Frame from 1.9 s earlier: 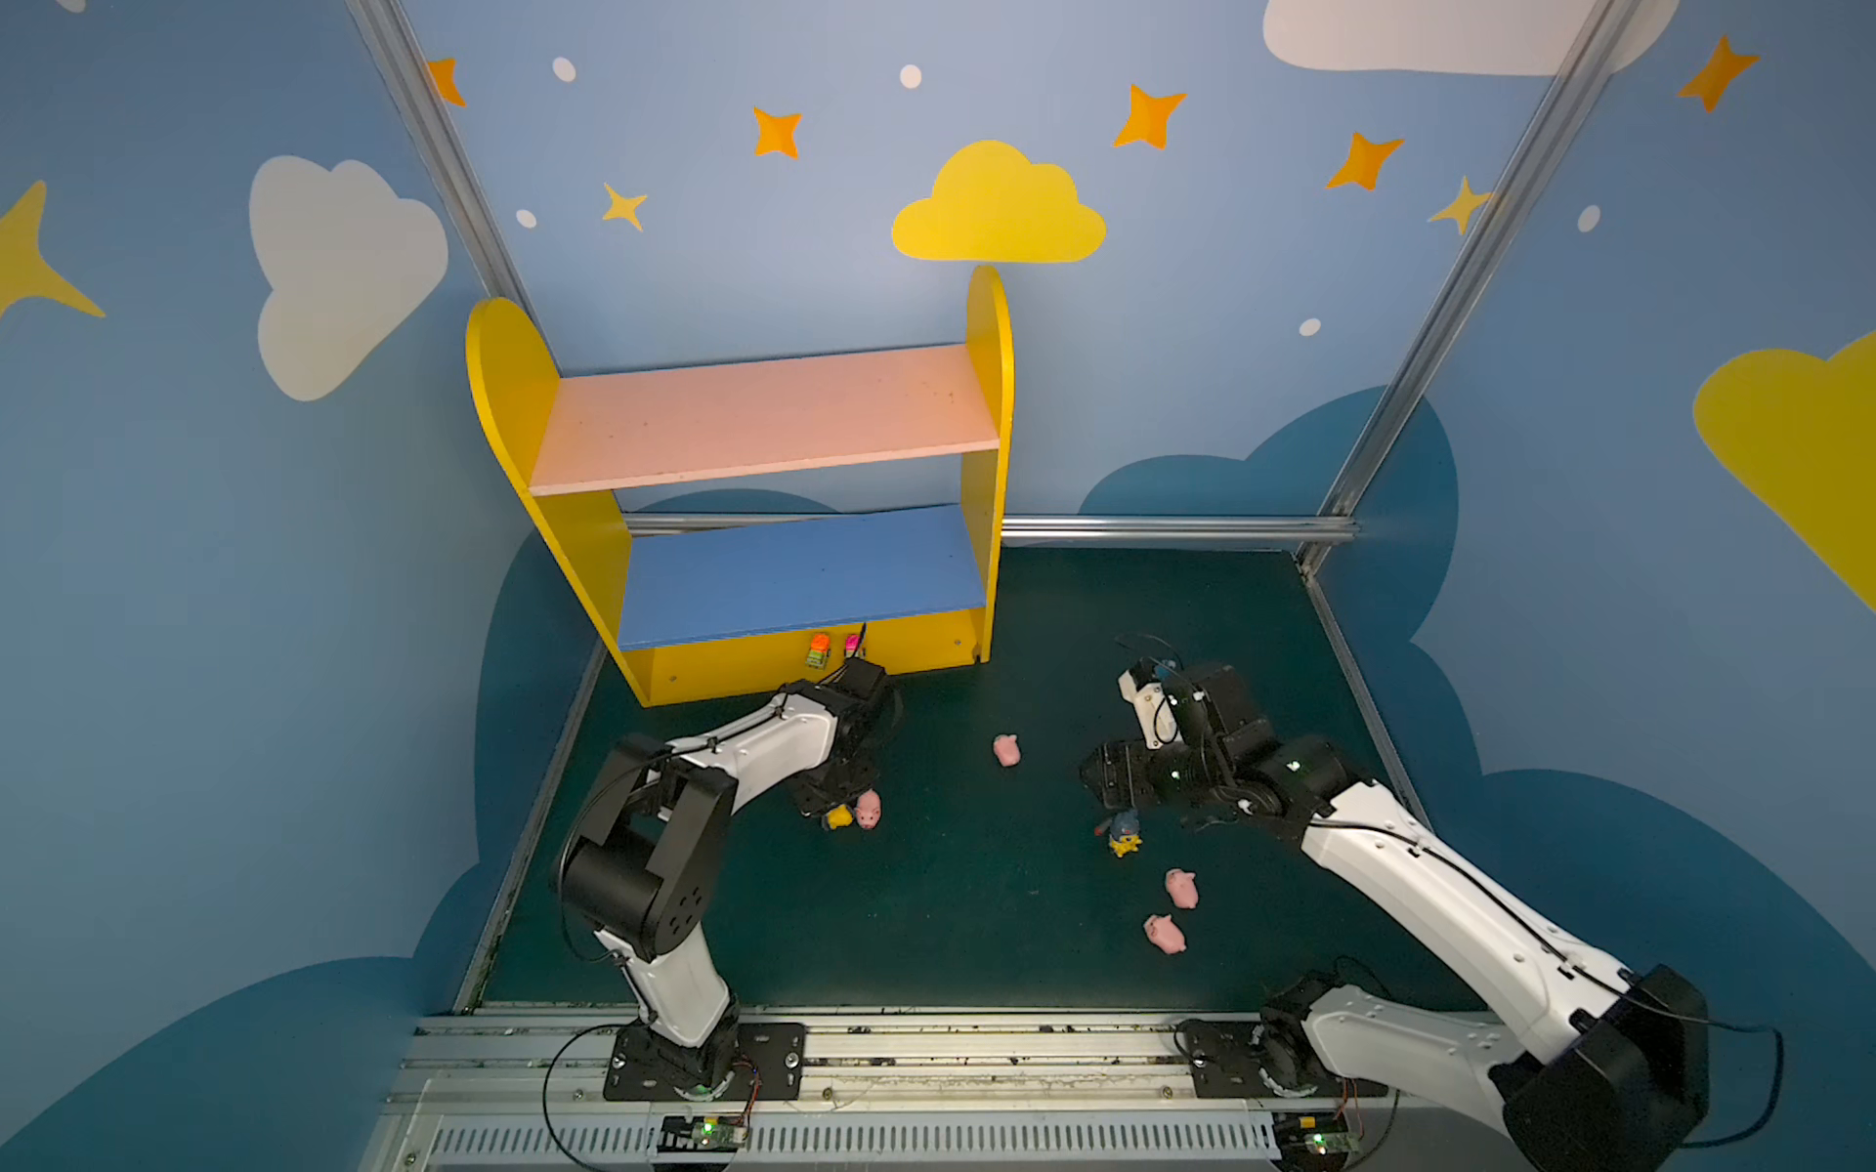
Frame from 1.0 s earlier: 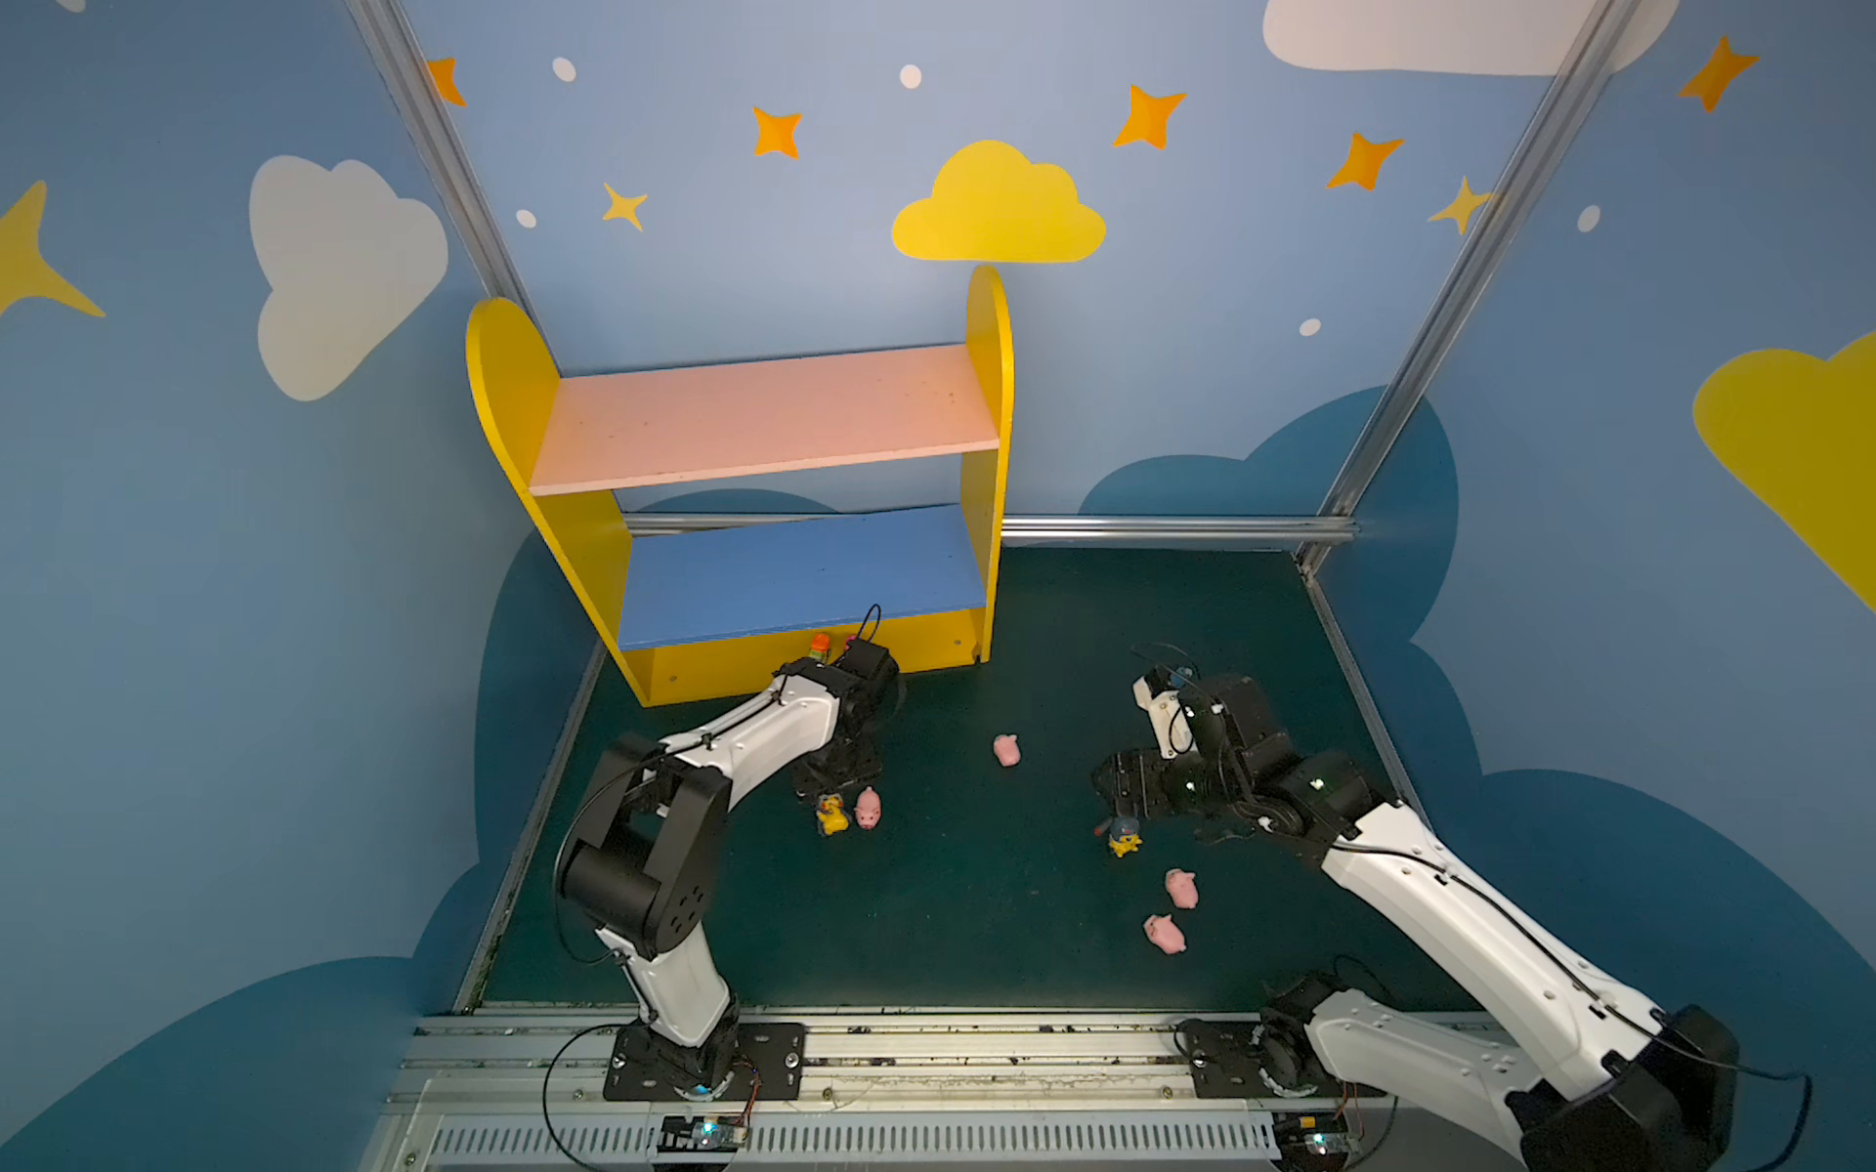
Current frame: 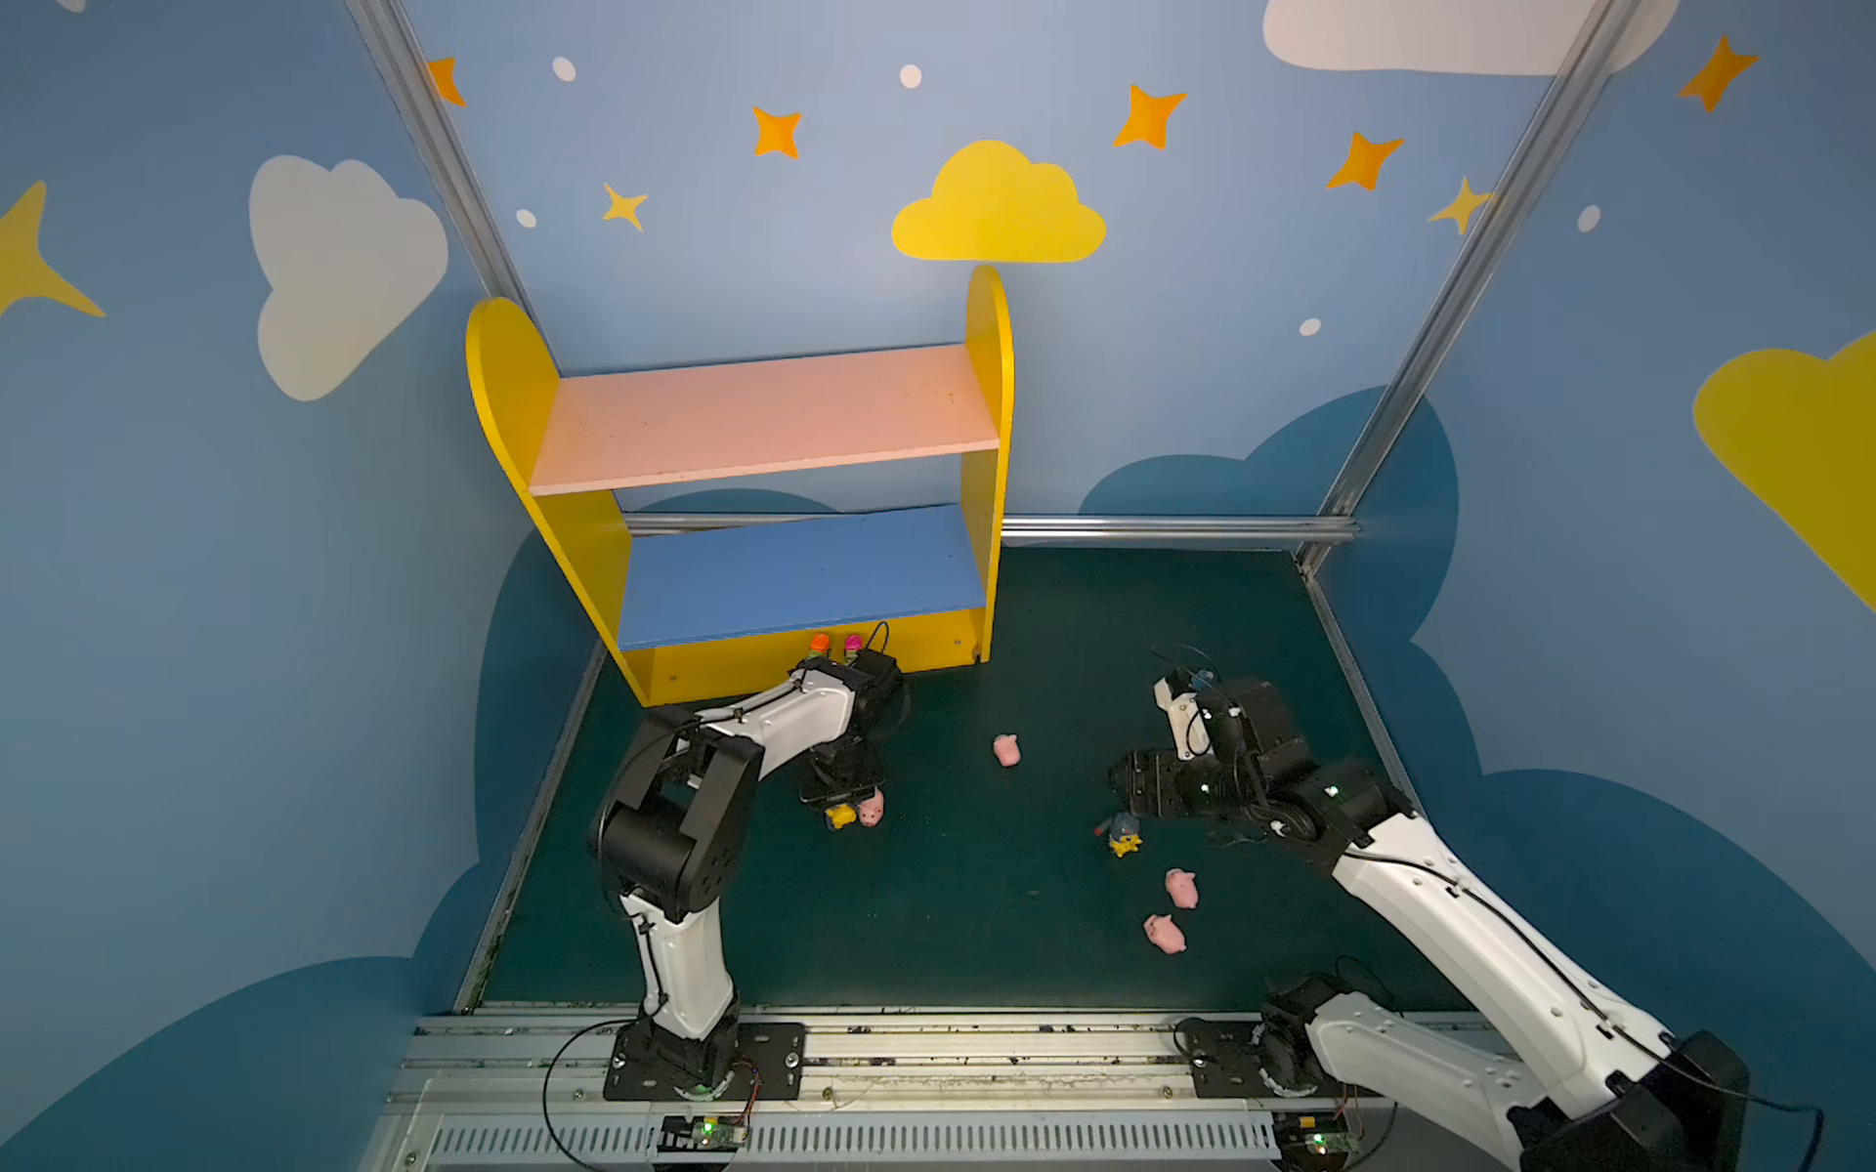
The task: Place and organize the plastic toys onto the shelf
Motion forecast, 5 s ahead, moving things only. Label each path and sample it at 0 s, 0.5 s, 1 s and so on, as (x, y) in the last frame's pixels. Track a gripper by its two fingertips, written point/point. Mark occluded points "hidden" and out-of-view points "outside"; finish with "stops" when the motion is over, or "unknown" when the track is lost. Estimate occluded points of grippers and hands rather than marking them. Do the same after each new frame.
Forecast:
left gripper: (821, 806)/(856, 800) (801, 757)/(839, 752) (772, 661)/(808, 659) (753, 545)/(788, 545) (737, 453)/(772, 453) (726, 429)/(761, 429) (720, 428)/(755, 428) (716, 428)/(753, 428) (715, 428)/(753, 428) (710, 428)/(758, 428) (702, 435)/(767, 435)
right gripper: (1111, 771)/(1131, 815) (1109, 772)/(1130, 817) (1101, 765)/(1125, 813) (1095, 758)/(1121, 808) (1101, 734)/(1126, 784) (1091, 716)/(1117, 762) (1081, 710)/(1107, 752) stops

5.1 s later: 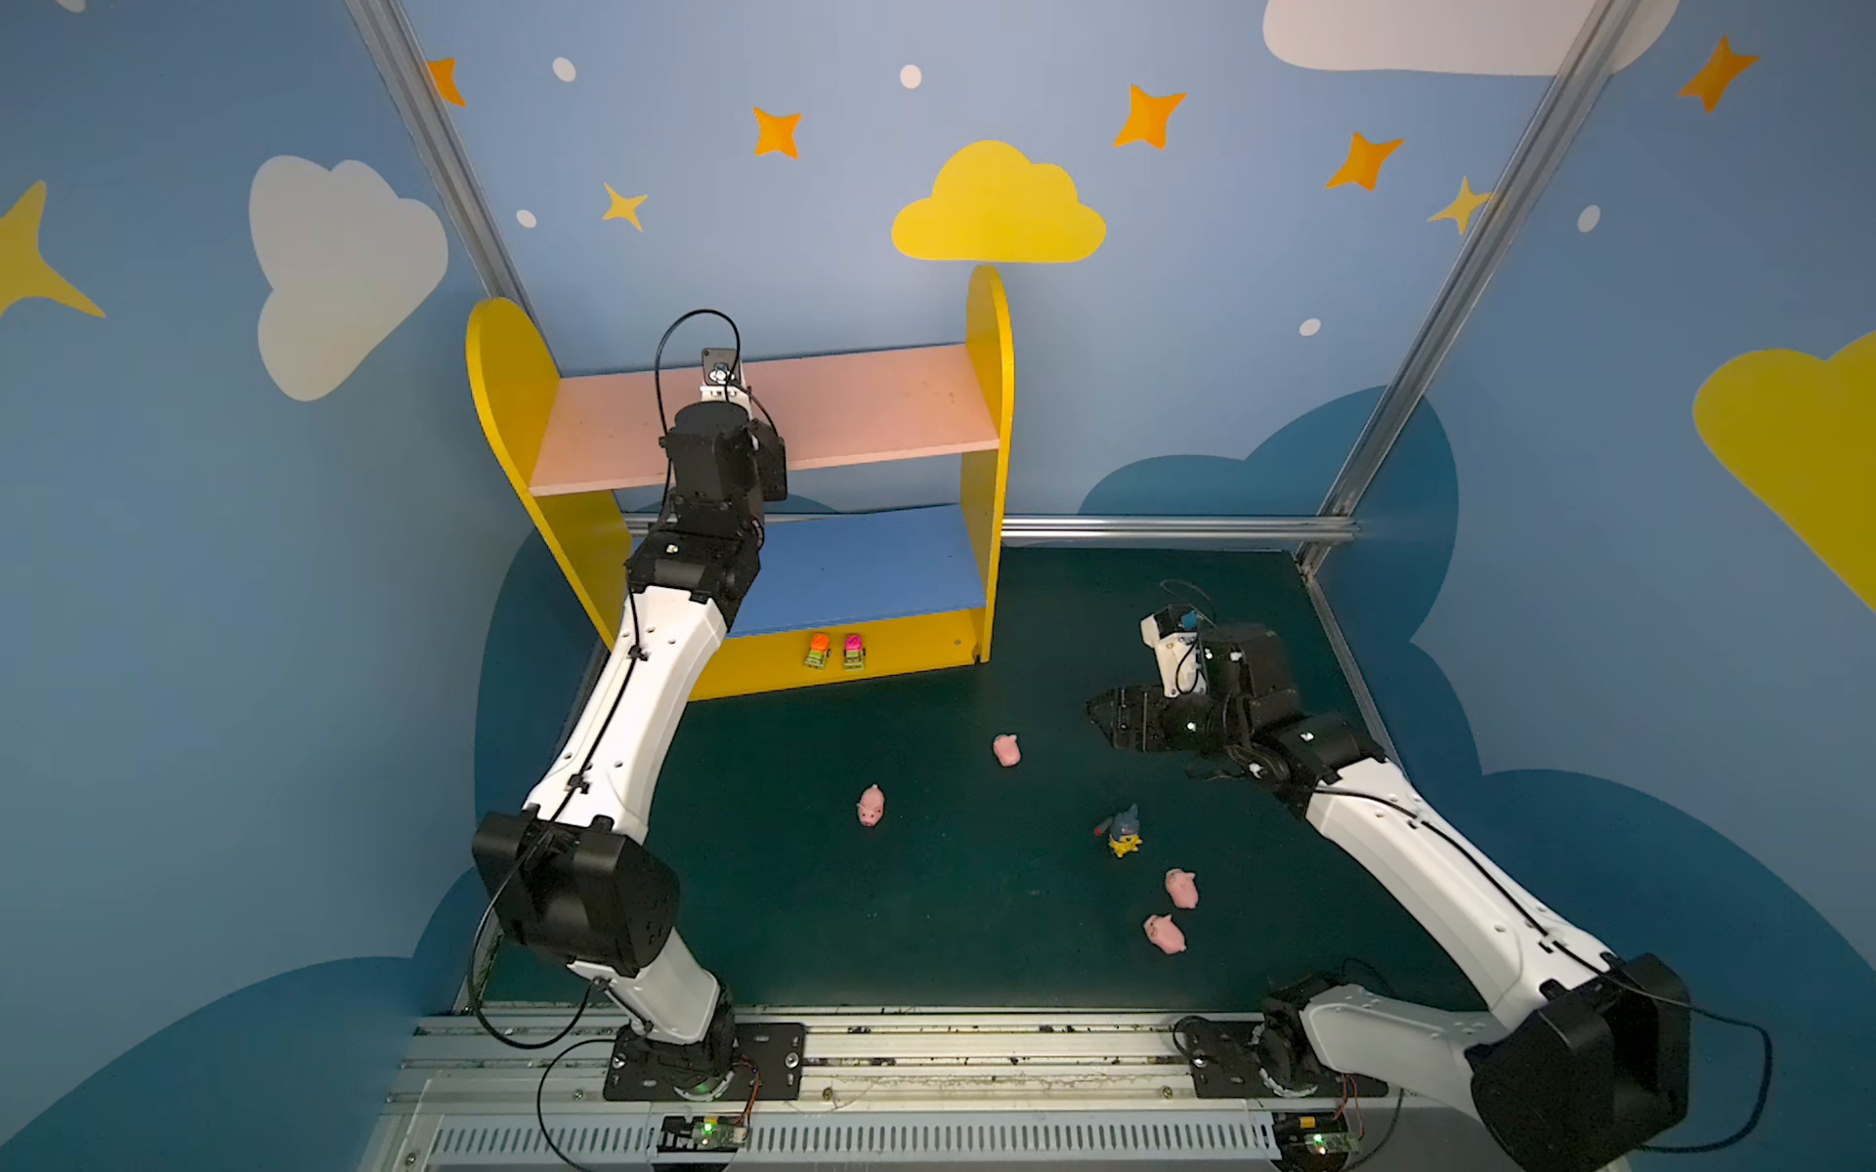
left gripper: (700, 437)/(768, 437) (700, 437)/(771, 437) (703, 437)/(776, 437) (700, 431)/(774, 428) (678, 424)/(748, 423) (693, 505)/(747, 517) (745, 635)/(782, 666) (798, 749)/(820, 796) (854, 791)/(869, 840) (881, 790)/(890, 850) (889, 798)/(897, 853)
right gripper: (1088, 706)/(1114, 747) (1088, 706)/(1114, 747) (1090, 704)/(1116, 747) (1093, 706)/(1120, 747) (1104, 703)/(1130, 748) (1110, 734)/(1137, 780) (1107, 785)/(1135, 830) (1105, 825)/(1131, 868) (1106, 816)/(1117, 860) stops

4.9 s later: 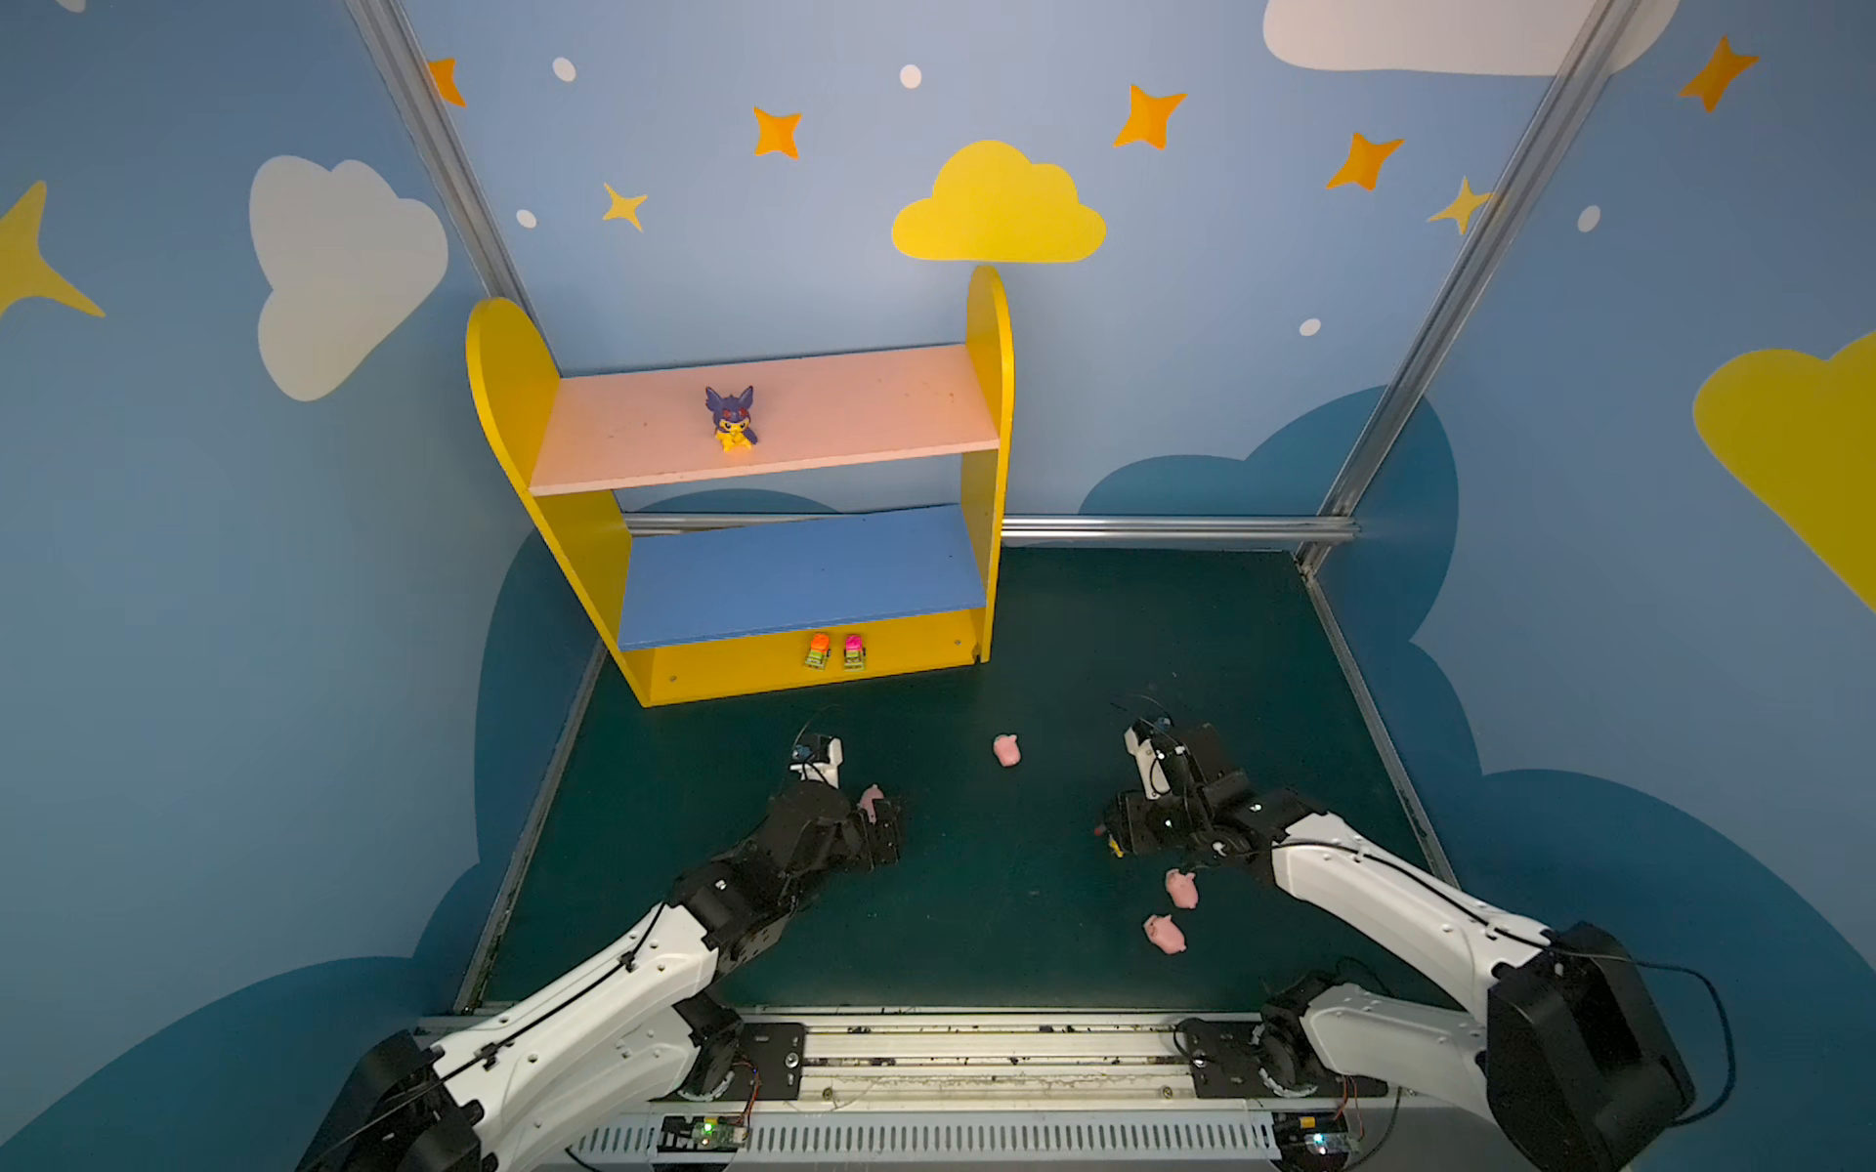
yellow figurine with teal hood: (1120, 832) (1120, 832) (1103, 815) (1057, 744) (995, 649) (947, 562) (931, 500) (934, 478) (958, 645) (932, 724) hidden
left gripper: (888, 797)/(897, 853) (891, 800)/(897, 853) (884, 793)/(892, 850) (873, 803)/(879, 859) (868, 813)/(874, 868) (875, 808)/(883, 863) (884, 803)/(890, 861) (888, 789)/(896, 847) (871, 782)/(882, 838) (847, 806)/(862, 858) (838, 806)/(853, 864)
right gripper: (1108, 809)/(1123, 850) (1111, 812)/(1126, 847) (1096, 795)/(1111, 830) (1054, 725)/(1068, 761) (990, 636)/(1004, 672) (941, 550)/(956, 585) (928, 493)/(942, 529) (931, 472)/(946, 507) (950, 633)/(964, 668) (918, 715)/(932, 750) (906, 727)/(920, 759)

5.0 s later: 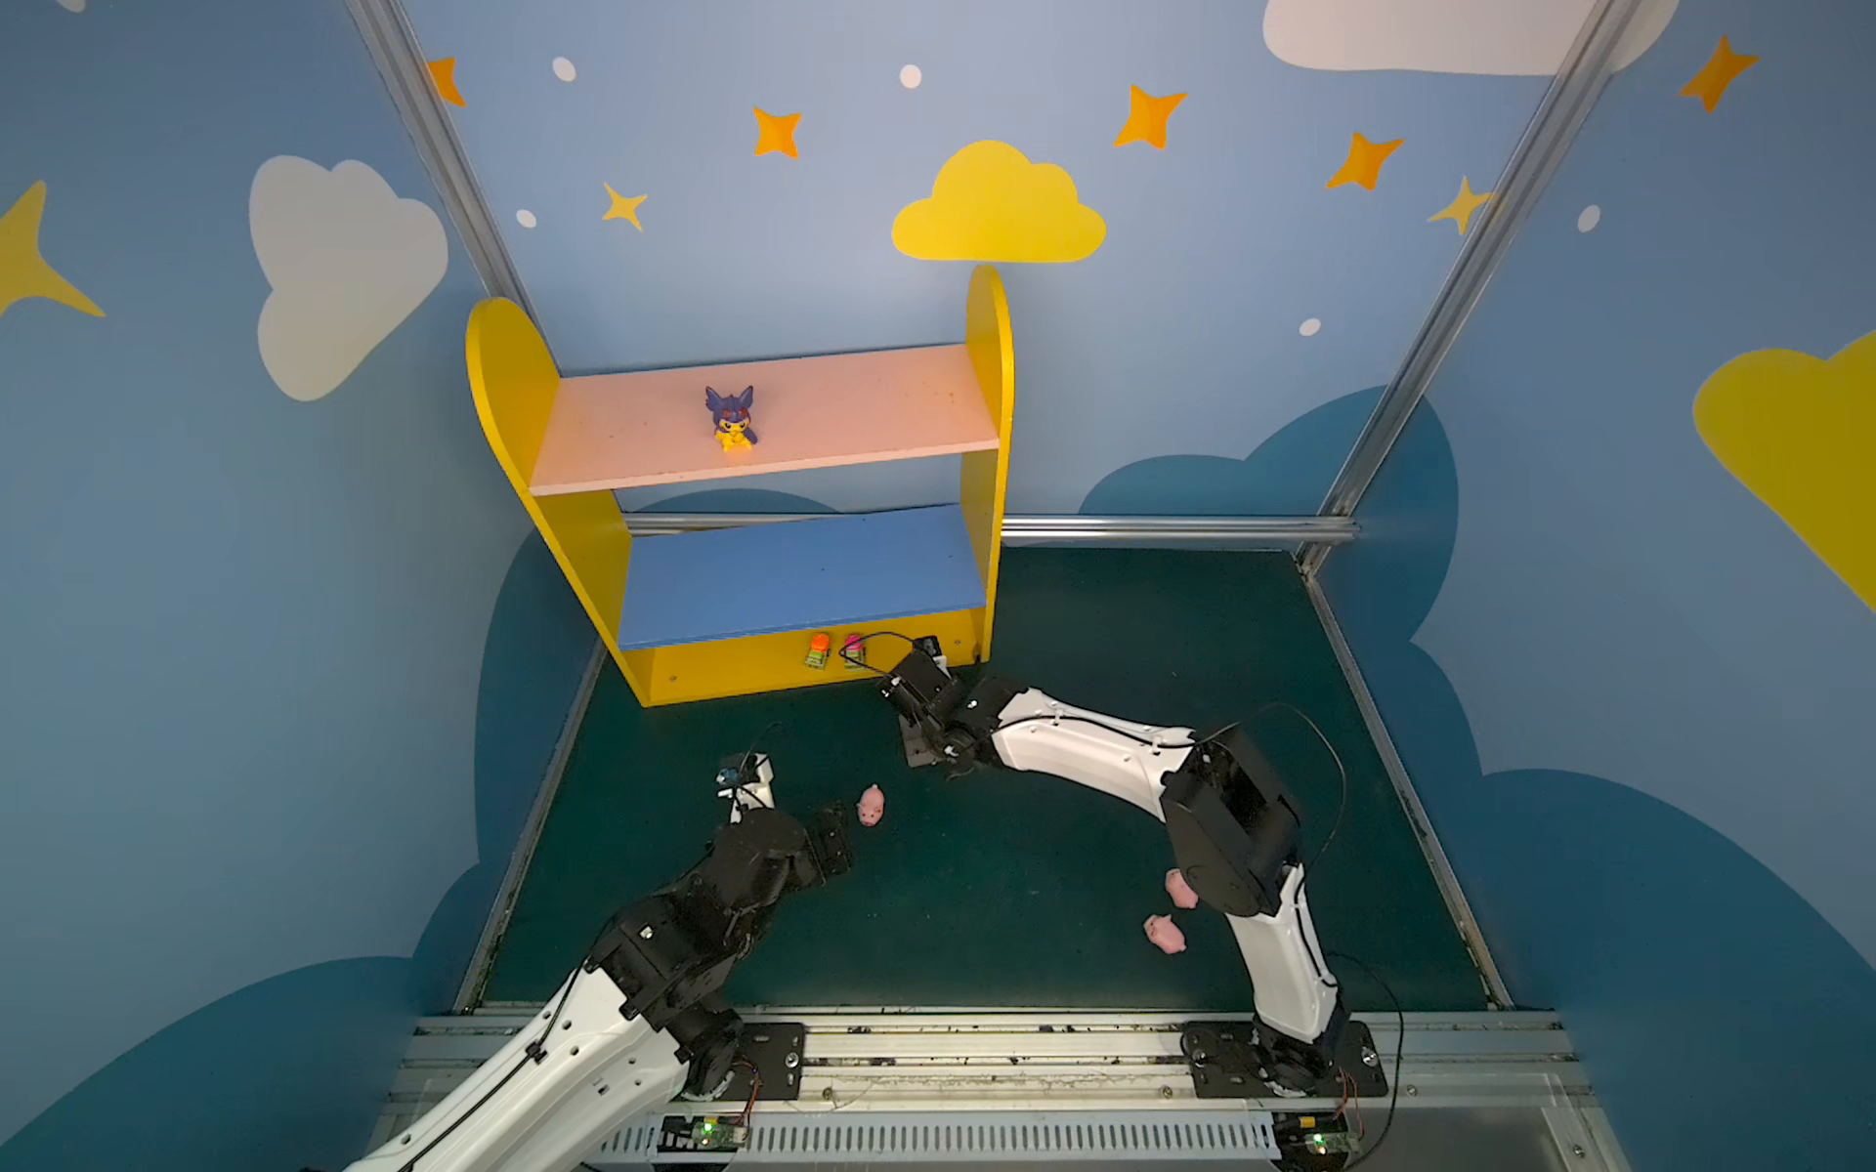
left gripper: (838, 806)/(853, 864) (836, 810)/(851, 866) (835, 812)/(850, 867) (835, 812)/(850, 867) (838, 812)/(852, 867) (902, 778)/(925, 824) (966, 745)/(995, 781) (979, 732)/(1010, 762) (976, 728)/(1005, 752) stops
right gripper: (906, 727)/(920, 759) (906, 729)/(920, 761) (908, 730)/(923, 762) (906, 727)/(921, 762) (903, 717)/(916, 762) (1004, 715)/(1012, 767) (1100, 717)/(1106, 773) (1130, 723)/(1136, 776) (1139, 720)/(1144, 773) stops

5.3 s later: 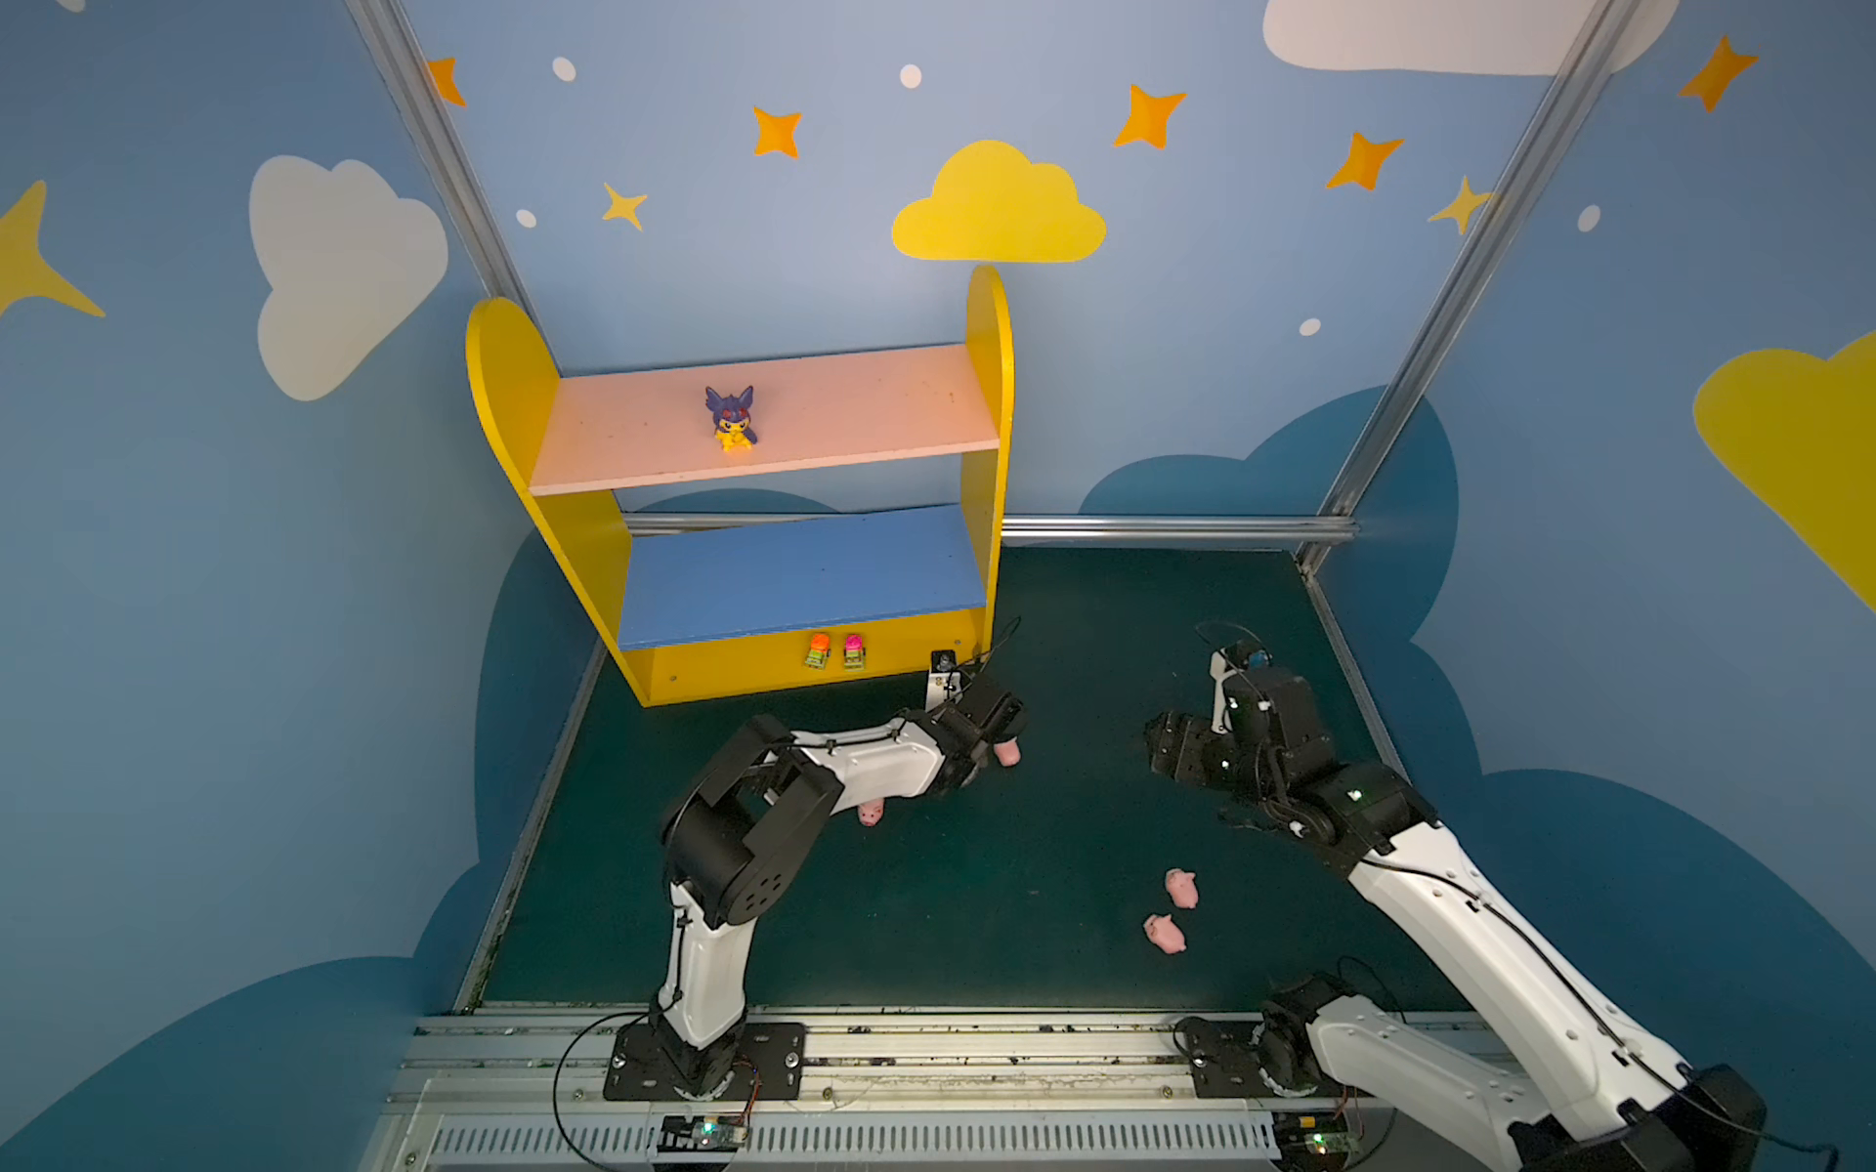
left gripper: (976, 730)/(1000, 747) (959, 702)/(983, 720) (859, 637)/(887, 653) (749, 563)/(780, 575) (665, 478)/(703, 482) (631, 445)/(674, 443) (630, 441)/(676, 438) stops
right gripper: (1149, 718)/(1152, 771) (1135, 724)/(1144, 776) (1092, 715)/(1114, 768) (1070, 703)/(1097, 755) (1067, 690)/(1092, 743) (1065, 674)/(1087, 723) (1066, 663)/(1086, 710) stops

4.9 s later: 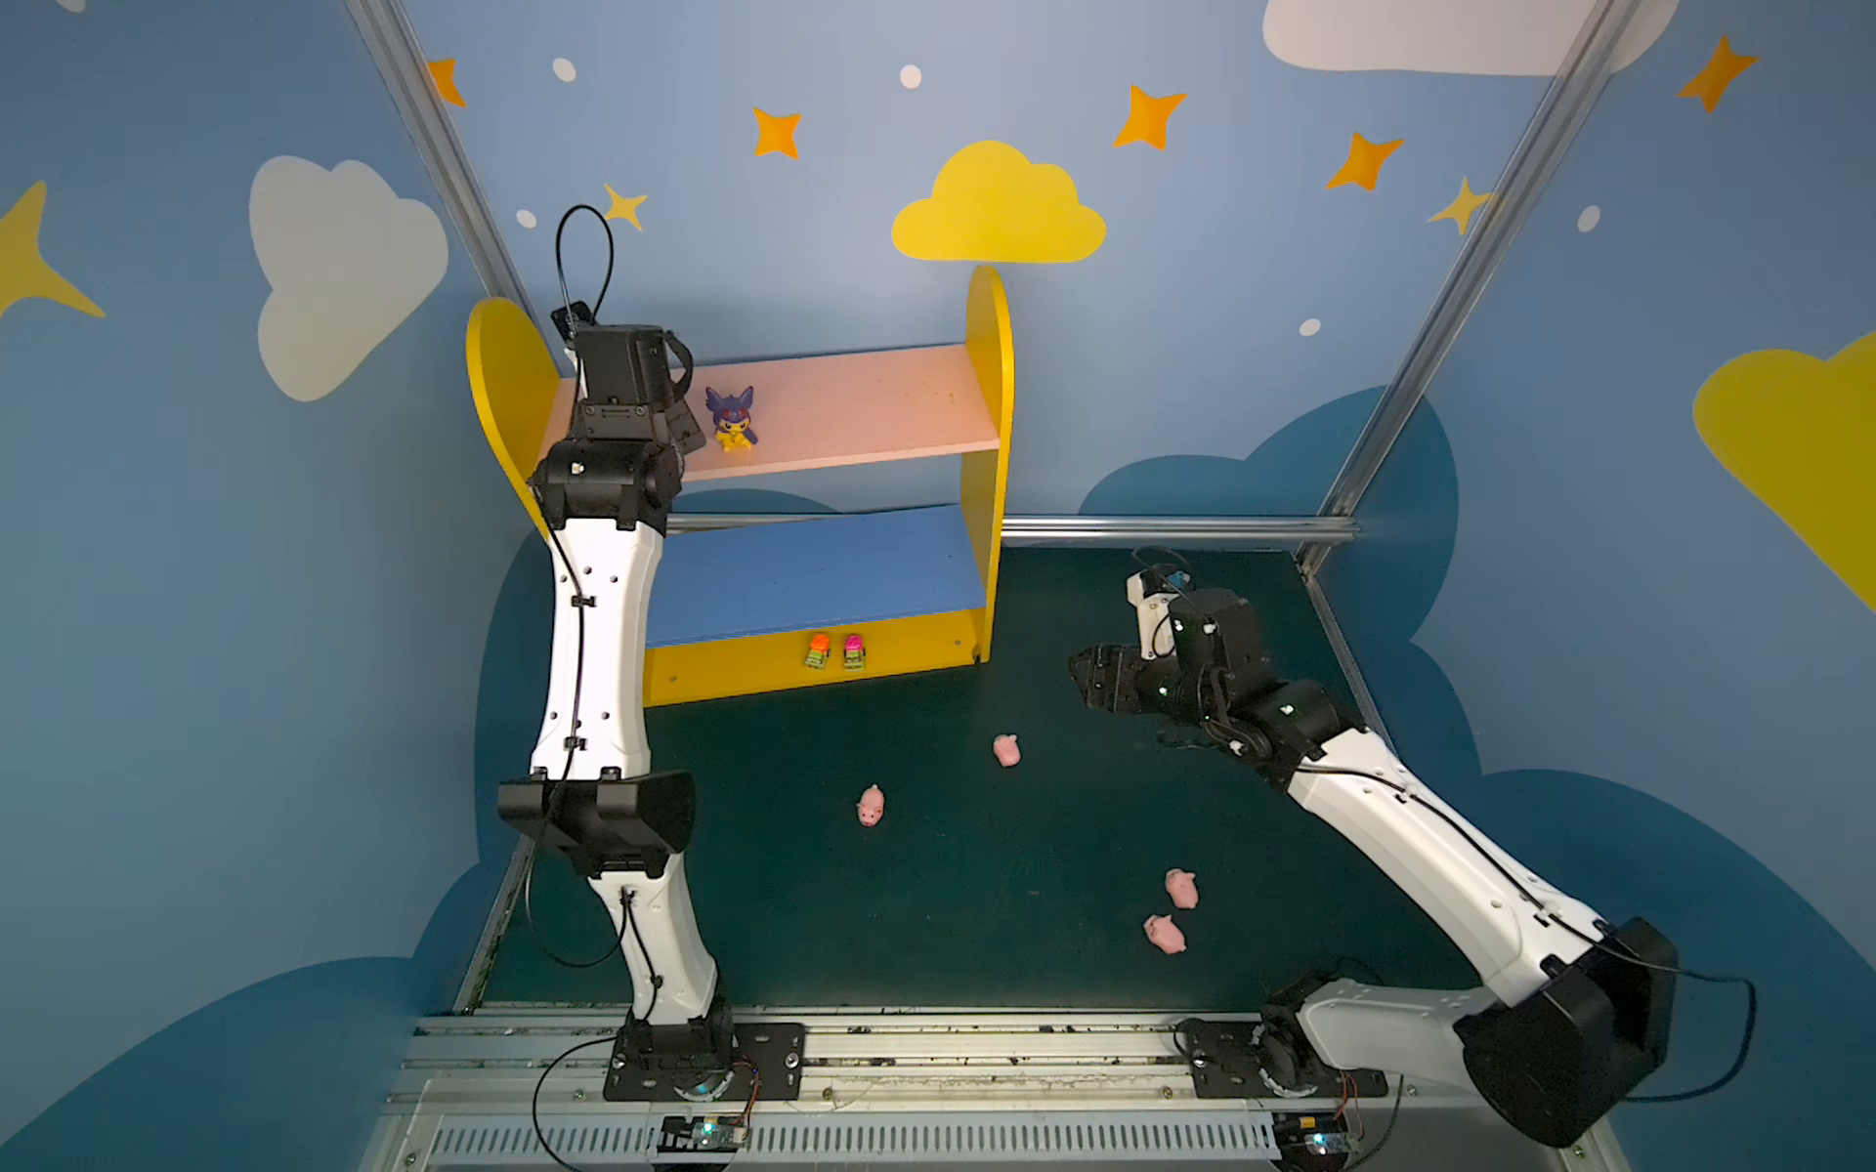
left gripper: (633, 439)/(686, 437) (624, 439)/(698, 437) (624, 439)/(701, 437) (624, 439)/(703, 436) (622, 437)/(701, 434) (612, 432)/(691, 429) (623, 512)/(685, 534) (712, 676)/(751, 730) (814, 772)/(847, 811) (869, 781)/(900, 818) (894, 788)/(923, 823)
right gripper: (1067, 659)/(1088, 706) (1067, 659)/(1088, 706) (1069, 659)/(1088, 706) (1069, 659)/(1088, 706) (1067, 659)/(1088, 706) (1074, 659)/(1095, 706) (1077, 695)/(1103, 749) (1066, 774)/(1099, 833) (1066, 821)/(1096, 876) (1077, 829)/(1109, 885) (1088, 829)/(1117, 888)

